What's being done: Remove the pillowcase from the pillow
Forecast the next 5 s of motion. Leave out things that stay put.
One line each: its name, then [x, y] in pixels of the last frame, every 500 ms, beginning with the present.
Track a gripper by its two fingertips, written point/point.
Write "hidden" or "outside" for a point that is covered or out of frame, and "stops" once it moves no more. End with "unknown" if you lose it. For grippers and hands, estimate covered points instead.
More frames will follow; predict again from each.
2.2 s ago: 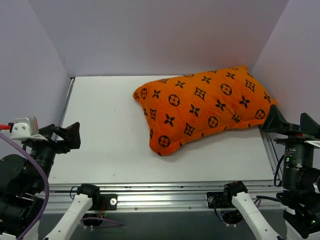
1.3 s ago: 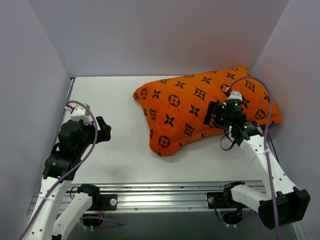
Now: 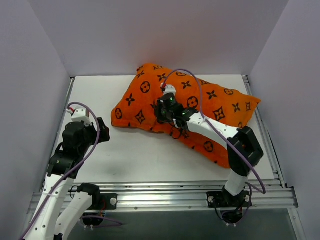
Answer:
orange patterned pillowcase: [187, 110] [180, 118] [167, 121] [151, 123] [148, 125] [148, 125] [149, 123] [134, 125] [118, 131] [142, 129] [145, 125]
robot's left gripper: [91, 132]/[109, 129] [113, 129]/[127, 124] [147, 128]/[158, 121] [132, 127]/[143, 120] [111, 131]/[120, 122] [124, 130]/[130, 122] [132, 122]/[133, 121] [120, 109]/[120, 109] [109, 94]/[110, 94] [136, 87]/[151, 84] [136, 104]/[153, 108]
robot's right gripper: [154, 114]/[154, 114] [148, 105]/[164, 101] [197, 105]/[213, 108] [159, 120]/[174, 119] [156, 122]/[171, 120] [158, 123]/[173, 119] [162, 123]/[177, 119] [172, 120]/[189, 116] [192, 110]/[210, 109] [194, 115]/[212, 115] [186, 128]/[203, 130]

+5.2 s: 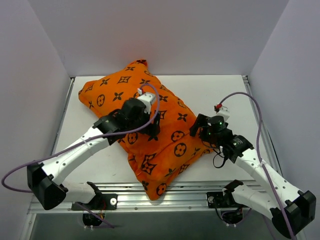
orange patterned pillowcase: [146, 124] [140, 119] [138, 118] [138, 118] [138, 117] [136, 116] [134, 115] [134, 115] [131, 115] stops
robot's left gripper: [143, 123]/[159, 129] [144, 125]/[160, 132] [162, 119]/[177, 132] [163, 116]/[175, 128] [154, 107]/[167, 117] [149, 104]/[160, 111] [154, 110]/[155, 111] [154, 111]/[155, 111] [145, 108]/[146, 108] [146, 109]/[147, 109] [146, 110]/[147, 111]
robot's right gripper: [190, 130]/[205, 134] [178, 120]/[192, 123] [189, 108]/[204, 112] [199, 112]/[214, 117] [194, 117]/[208, 122] [185, 120]/[198, 124] [170, 112]/[185, 116] [173, 120]/[173, 120] [201, 134]/[201, 134] [169, 114]/[180, 115] [154, 124]/[165, 122]

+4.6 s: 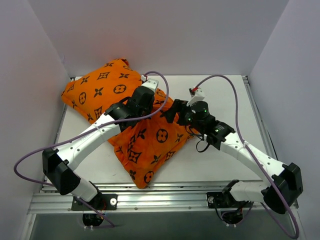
orange patterned pillowcase: [129, 115] [129, 115] [130, 115] [130, 115] [129, 115] [129, 115] [130, 115] [126, 116] [121, 117] stops
white pillow: hidden hidden hidden [130, 113] [129, 113] [129, 113] [130, 114] hidden hidden [119, 116] [119, 116]
robot's left gripper: [147, 109]/[147, 109] [146, 110]/[147, 111] [144, 108]/[146, 109] [141, 110]/[141, 110] [143, 114]/[143, 114] [142, 115]/[143, 115] [143, 119]/[144, 119] [139, 117]/[145, 117] [147, 117]/[160, 117] [149, 122]/[166, 122] [145, 120]/[161, 120]
robot's right gripper: [164, 114]/[177, 114] [156, 124]/[164, 122] [164, 123]/[164, 123] [190, 128]/[190, 128] [177, 112]/[188, 116] [164, 114]/[179, 117] [186, 126]/[193, 130] [172, 125]/[172, 125] [163, 126]/[163, 126] stops

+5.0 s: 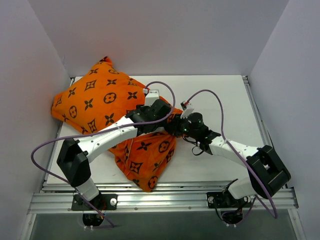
orange patterned pillowcase: [119, 117] [119, 117] [125, 120] [124, 123] [119, 124] [119, 122] [119, 121] [120, 122] [142, 123] [170, 121] [178, 117]
white pillow: [119, 116] [119, 116] [124, 118] [124, 120] [119, 120] [120, 119] [120, 119] [120, 119] [143, 120] [172, 117] [180, 113]
robot's left gripper: [145, 120]/[161, 120] [154, 121]/[154, 121] [151, 119]/[151, 119] [138, 121]/[138, 121] [143, 113]/[143, 113] [159, 106]/[160, 106] [141, 121]/[159, 122] [108, 132]/[125, 126] [121, 128]/[138, 126] [153, 105]/[169, 108] [124, 109]/[142, 106]
robot's right gripper: [162, 127]/[163, 127] [165, 127]/[165, 126] [188, 119]/[188, 119] [186, 123]/[187, 123] [182, 125]/[183, 125] [183, 122]/[191, 122] [173, 117]/[187, 117] [159, 108]/[171, 104] [166, 131]/[166, 131] [171, 144]/[171, 144] [161, 135]/[161, 135]

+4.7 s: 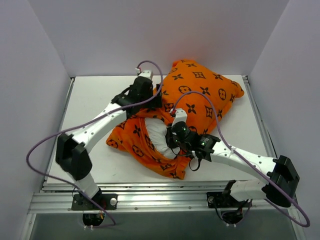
orange patterned pillowcase: [178, 118] [179, 116] [179, 114] [178, 113] [179, 113] [179, 113] [179, 113] [179, 113] [180, 112] [181, 109] [184, 110]
white pillow: [180, 114] [181, 113] [181, 112] [180, 110] [181, 110] [181, 110] [181, 110] [181, 110] [181, 110] [182, 108] [185, 108]
robot's left gripper: [144, 101]/[161, 101] [124, 128]/[142, 124] [125, 132]/[141, 128] [121, 132]/[129, 128] [133, 130]/[133, 130] [132, 129]/[132, 129] [132, 130]/[132, 129] [132, 129]/[132, 129] [130, 125]/[130, 124] [127, 123]/[127, 123] [131, 124]/[131, 124]
robot's right gripper: [165, 138]/[165, 138] [158, 133]/[158, 133] [157, 133]/[157, 133] [168, 125]/[168, 125] [165, 129]/[167, 128] [141, 123]/[152, 111] [139, 136]/[148, 122] [144, 128]/[148, 124] [154, 117]/[155, 117] [168, 111]/[168, 111] [182, 111]/[183, 111]

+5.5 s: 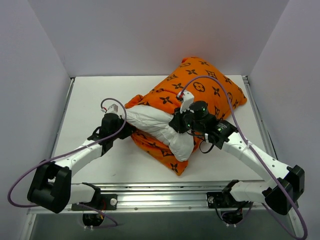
robot's left gripper: [135, 128]/[135, 128] [132, 126]/[138, 123] [135, 131]/[145, 127] [154, 136]/[159, 134] [142, 128]/[155, 123] [133, 139]/[145, 133] [149, 140]/[162, 134] [152, 138]/[163, 133] [152, 138]/[165, 133] [156, 134]/[156, 134] [149, 130]/[149, 130]
robot's right gripper: [170, 123]/[171, 123] [168, 122]/[168, 122] [162, 114]/[162, 114] [160, 109]/[160, 109] [158, 103]/[158, 103] [151, 109]/[161, 105] [169, 113]/[186, 109] [171, 121]/[186, 117] [167, 121]/[181, 118] [162, 125]/[177, 120] [187, 110]/[187, 110]

